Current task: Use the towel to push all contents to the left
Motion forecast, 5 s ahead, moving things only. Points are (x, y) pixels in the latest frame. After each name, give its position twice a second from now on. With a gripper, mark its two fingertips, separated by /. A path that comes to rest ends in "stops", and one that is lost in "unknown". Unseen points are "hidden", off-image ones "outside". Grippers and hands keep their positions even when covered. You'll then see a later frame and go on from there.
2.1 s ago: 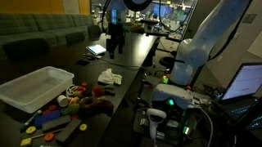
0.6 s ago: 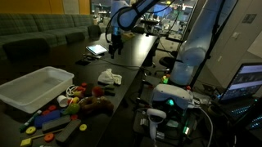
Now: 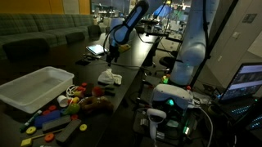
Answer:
white towel: (110, 78) (110, 78) (110, 78) (109, 79) (109, 78) (109, 78) (108, 77) (107, 77) (107, 82) (107, 86) (106, 90)
red plush vegetable with green leaves: (102, 91) (102, 91) (102, 91) (102, 91) (102, 91) (102, 91) (102, 91) (102, 91) (102, 92) (102, 94) (102, 97)
gripper: (115, 62)/(109, 66) (114, 68)/(108, 72) (113, 72)/(108, 76) (111, 74)/(106, 78) (108, 77)/(106, 79) (108, 78)/(108, 78) (108, 75)/(107, 75) (106, 76)/(106, 76) (106, 82)/(106, 82) (104, 87)/(104, 87) (103, 92)/(103, 92)

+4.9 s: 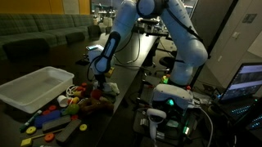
white towel: (106, 89) (105, 92) (103, 96) (101, 99) (99, 99) (98, 97) (103, 94) (110, 95) (114, 98) (113, 105) (111, 109)
brown plush toy: (96, 106) (93, 111) (90, 117) (86, 122) (84, 124) (83, 124) (83, 125) (83, 125) (83, 125) (82, 126) (78, 130)
red plush vegetable with green leaves: (102, 96) (101, 100) (99, 105) (95, 109) (93, 111) (93, 111) (93, 111) (93, 111) (93, 111) (93, 113) (93, 117)
green toy pear: (72, 109) (68, 112) (64, 117) (59, 123) (56, 127) (55, 128) stops
blue block: (47, 118) (44, 119) (42, 119) (41, 120) stops
grey eraser: (56, 124) (54, 125) (50, 129) (44, 134) (41, 137) (41, 137) stops
grey eraser: (68, 131) (68, 133) (64, 138) (61, 143) (59, 145) (59, 145) (59, 145) (59, 145) (59, 145) (58, 145) (55, 145)
yellow disc: (83, 127) (84, 128) (84, 130) (83, 133) (83, 136) (83, 136) (83, 136) (83, 136) (83, 136) (83, 137) (81, 140)
white cord with colourful beads: (74, 94) (74, 95) (73, 97) (70, 99) (68, 99) stops
black eraser: (88, 90) (87, 91) (85, 93) (82, 95) stops
gripper: (104, 90)/(104, 90) (103, 95)/(103, 95) (101, 98)/(101, 98) (96, 102)/(96, 103) (94, 104)/(93, 104) (94, 99)/(94, 99) (101, 94)/(101, 94) (109, 95)/(109, 95) (113, 99)/(113, 99) (112, 106)/(112, 106) (109, 112)/(109, 112)

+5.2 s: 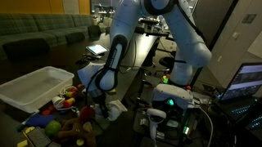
white towel: (110, 111) (105, 113) (100, 117) (94, 120) (88, 125) (85, 122) (84, 115) (83, 107) (87, 94) (93, 84) (97, 80)
brown plush toy: (76, 131) (68, 136) (59, 141) (50, 144) (41, 145) (37, 145) (36, 145) stops
red plush vegetable with green leaves: (93, 118) (87, 121) (81, 127) (74, 131) (67, 136) (64, 138) stops
green toy pear: (53, 128) (46, 131) (37, 136) (28, 139) (20, 142) (16, 143) (15, 143) (13, 143) stops
blue block: (40, 120) (38, 120) (35, 122) (33, 123) stops
grey eraser: (38, 138) (31, 141) (19, 144) hidden hidden hidden hidden hidden hidden hidden hidden
yellow disc: (30, 130) (30, 130) (26, 132) (22, 133) (21, 133) stops
gripper: (107, 113)/(107, 114) (102, 116)/(102, 116) (96, 121)/(96, 121) (91, 124)/(91, 124) (85, 129)/(85, 130) (80, 133)/(80, 133) (77, 132)/(77, 132) (79, 113)/(79, 113) (84, 93)/(84, 94) (91, 82)/(91, 82) (96, 77)/(95, 77)

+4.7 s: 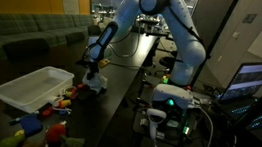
white towel: (95, 81) (97, 80) (93, 81) (88, 82) (85, 85) (81, 90) (77, 94) (73, 101) (69, 108) (66, 114) (63, 119)
white plastic tub: (35, 88) (35, 88) (35, 88) (35, 88) (34, 89) (31, 90) (28, 91) stops
red plush vegetable with green leaves: (63, 137) (63, 137) (63, 137) (63, 137) (63, 137) (63, 137) (63, 137) (62, 137) (61, 138) (58, 142) (57, 144)
white cup: (54, 101) (54, 101) (54, 101) (54, 101) (54, 101) (50, 103) (43, 105) (40, 106) (38, 107) stops
blue block: (31, 125) (31, 125) (31, 125) (31, 125) (31, 125) (31, 125) (31, 125) (28, 125) (26, 126) (22, 126) (20, 127)
green marker: (23, 118) (23, 118) (23, 118) (23, 118) (23, 118) (23, 118) (23, 118) (21, 118) (18, 118) stops
yellow disc: (20, 133) (20, 133) (20, 133) (20, 133) (20, 133) (20, 133) (20, 133) (15, 134) (11, 135) (6, 135) (5, 135)
white cord with colourful beads: (65, 100) (65, 100) (65, 100) (65, 100) (64, 102) (61, 105) (56, 110) (48, 119) (41, 127) (35, 133) (34, 135)
black eraser: (85, 95) (85, 95) (85, 95) (85, 95) (86, 96) (85, 99) (84, 103) (85, 109) (86, 114) (87, 116) (87, 116)
gripper: (93, 80)/(93, 80) (96, 77)/(96, 77) (92, 81)/(91, 81) (88, 81)/(88, 81) (84, 84)/(83, 84) (78, 89)/(78, 89) (74, 94)/(74, 94) (69, 102)/(68, 102) (65, 111)/(65, 111) (62, 117)/(62, 117) (58, 124)/(58, 124)

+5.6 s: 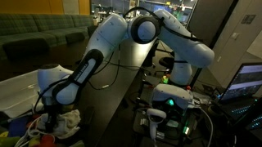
white towel: (60, 124) (71, 113) (82, 102) (94, 93) (104, 97) (105, 101) (98, 106) (90, 112) (87, 113) (89, 110) (90, 108)
black eraser: (87, 116) (87, 116) (87, 116) (87, 116) (87, 116) (86, 118) (82, 124) (77, 130) (75, 133) (73, 134) (72, 136)
gripper: (56, 125)/(56, 126) (62, 107)/(62, 107) (80, 92)/(80, 93) (93, 91)/(92, 91) (103, 95)/(103, 95) (103, 99)/(103, 100) (99, 107)/(99, 107) (89, 113)/(89, 113) (76, 115)/(76, 115) (80, 106)/(80, 106) (86, 105)/(86, 105)

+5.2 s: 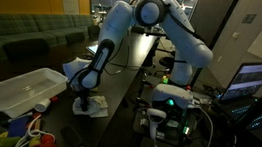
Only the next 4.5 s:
white towel: (90, 107) (94, 114) (92, 119) (88, 123) (82, 129) (75, 136) (62, 139) (53, 136) (62, 118) (74, 107)
white cord with colourful beads: (34, 134) (34, 134) (34, 134) (34, 134) (33, 135) (32, 135) (29, 135) (28, 135) (29, 134) (29, 134)
gripper: (88, 106)/(88, 106) (92, 114)/(92, 114) (89, 119)/(89, 119) (83, 123)/(83, 123) (78, 131)/(78, 132) (69, 138)/(69, 138) (52, 142)/(52, 143) (46, 138)/(46, 138) (58, 115)/(58, 116) (72, 104)/(72, 105)

